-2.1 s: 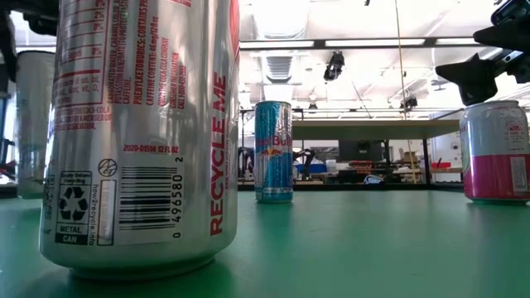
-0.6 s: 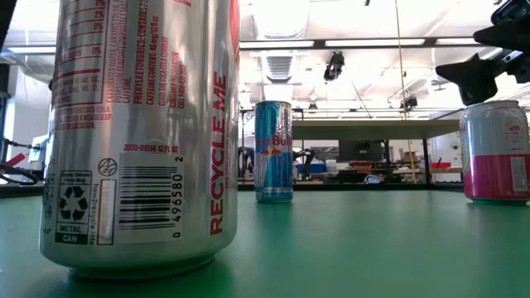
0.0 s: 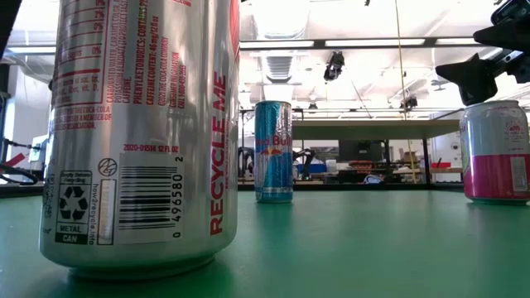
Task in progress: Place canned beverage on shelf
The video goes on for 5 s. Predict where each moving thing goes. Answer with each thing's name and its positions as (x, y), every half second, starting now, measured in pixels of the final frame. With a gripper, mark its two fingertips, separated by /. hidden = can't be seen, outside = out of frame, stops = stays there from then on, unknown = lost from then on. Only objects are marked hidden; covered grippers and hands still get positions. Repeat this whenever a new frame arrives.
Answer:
silver Diet Coke can: (143, 128) (143, 128) (143, 128) (141, 129) (132, 132) (135, 133) (133, 133) (126, 133) (134, 129) (217, 121) (271, 137)
robot's left gripper: (138, 92)/(168, 106) (135, 73)/(189, 94) (138, 30)/(219, 48) outside outside outside outside (12, 15)/(229, 20) (44, 36)/(198, 31) (193, 96)/(267, 68) (251, 123)/(284, 107)

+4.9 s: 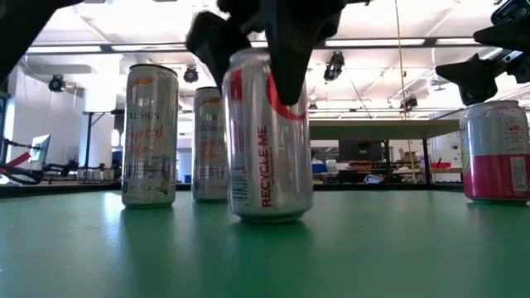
silver Diet Coke can: (268, 135) (279, 143) (270, 146) (267, 146) (268, 146) stops
robot's left gripper: (243, 119)/(286, 101) (268, 130)/(278, 116) (266, 132)/(258, 124) (267, 133)/(253, 123) (268, 135)/(257, 122) (256, 127)/(258, 112) (255, 101)/(266, 77) (200, 56)/(215, 29) outside/(68, 27) outside outside

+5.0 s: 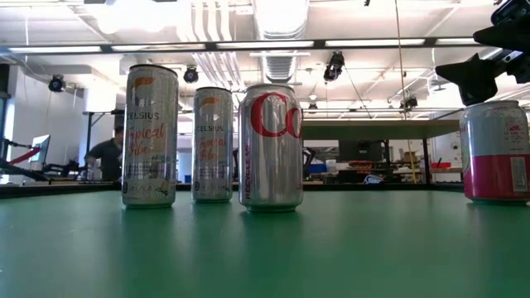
blue and silver Red Bull can: hidden hidden hidden hidden hidden (47, 113) (48, 115) (47, 119) (46, 128) (47, 131) (49, 135)
robot's left gripper: outside outside outside outside outside/(4, 60) (13, 69)/(88, 84) (11, 69)/(85, 92) (23, 73)/(89, 95) (18, 87)/(85, 106) (15, 87)/(87, 107) (2, 89)/(102, 109)

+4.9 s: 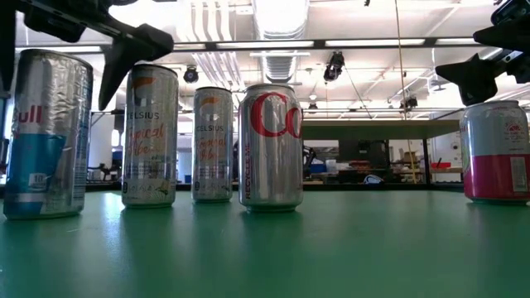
blue and silver Red Bull can: (49, 135) (49, 135) (49, 135) (50, 134) (67, 129) (89, 123) (80, 124) (70, 135) stops
robot's left gripper: (8, 89)/(98, 109) outside/(108, 103) (18, 100)/(79, 99) (41, 102)/(78, 101) (52, 95)/(94, 90) (74, 94)/(117, 88) (59, 93)/(111, 93) (46, 101)/(105, 103) (46, 91)/(125, 83) (80, 41)/(120, 6) (136, 42)/(132, 8)

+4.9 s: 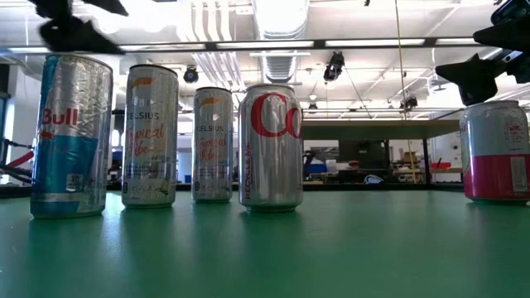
robot's left gripper: (125, 52)/(130, 17) (133, 66)/(123, 40) (133, 90)/(118, 68) (134, 98)/(117, 80) (134, 92)/(117, 69) (130, 74)/(111, 50) stops
robot's right gripper: (471, 44)/(438, 74) (471, 44)/(438, 74) (471, 44)/(438, 74) (471, 44)/(438, 74) (471, 44)/(438, 74) (471, 44)/(438, 74) (471, 44)/(438, 74) (471, 45)/(437, 73) (472, 47)/(437, 72) (471, 42)/(435, 61) (439, 20)/(424, 55)

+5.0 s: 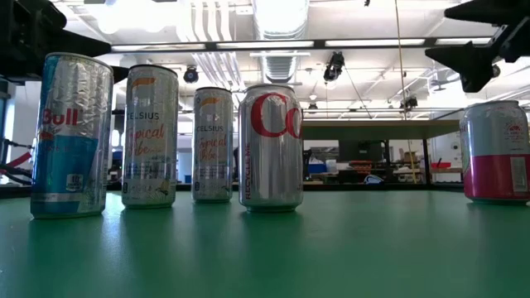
robot's right gripper: (439, 20)/(424, 55) (388, 10)/(393, 44) (347, 36)/(369, 74) (317, 39)/(346, 73) (298, 64)/(336, 86) (288, 67)/(328, 81) (269, 74)/(308, 87) (259, 84)/(296, 98) (259, 104)/(292, 114) (253, 105)/(286, 115) (255, 110)/(287, 120)

